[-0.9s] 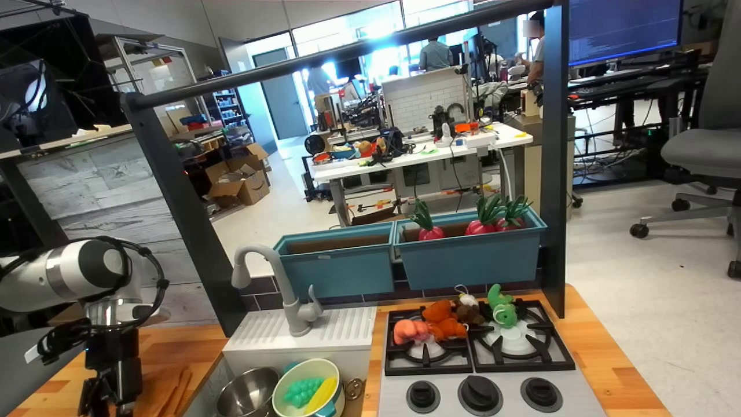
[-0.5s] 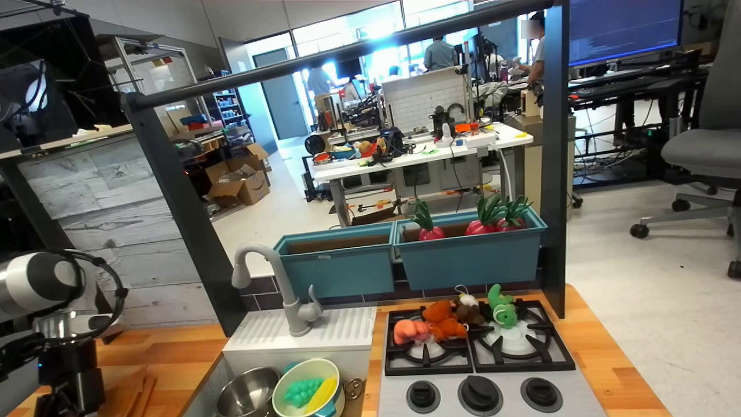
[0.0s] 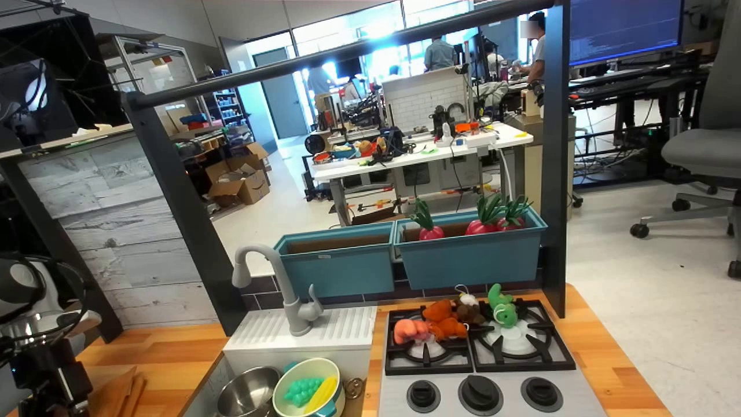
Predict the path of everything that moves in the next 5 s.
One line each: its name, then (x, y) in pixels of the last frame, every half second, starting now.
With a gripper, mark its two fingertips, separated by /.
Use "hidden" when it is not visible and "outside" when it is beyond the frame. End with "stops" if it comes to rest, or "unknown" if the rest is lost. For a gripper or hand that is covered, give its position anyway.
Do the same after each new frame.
orange cloth: (86, 403) (133, 382) (120, 374) (102, 366) (92, 369) (143, 364) (126, 371) (77, 387) (100, 384) (144, 382) (131, 381)
gripper: outside (134, 397)/(113, 407) (178, 356)/(160, 350) (133, 374)/(110, 365) (108, 387)/(83, 379) (162, 382)/(145, 370) (167, 388)/(151, 378) (90, 416)/(66, 413) (111, 412)/(90, 409) (158, 405)/(144, 399) (143, 398)/(123, 398)

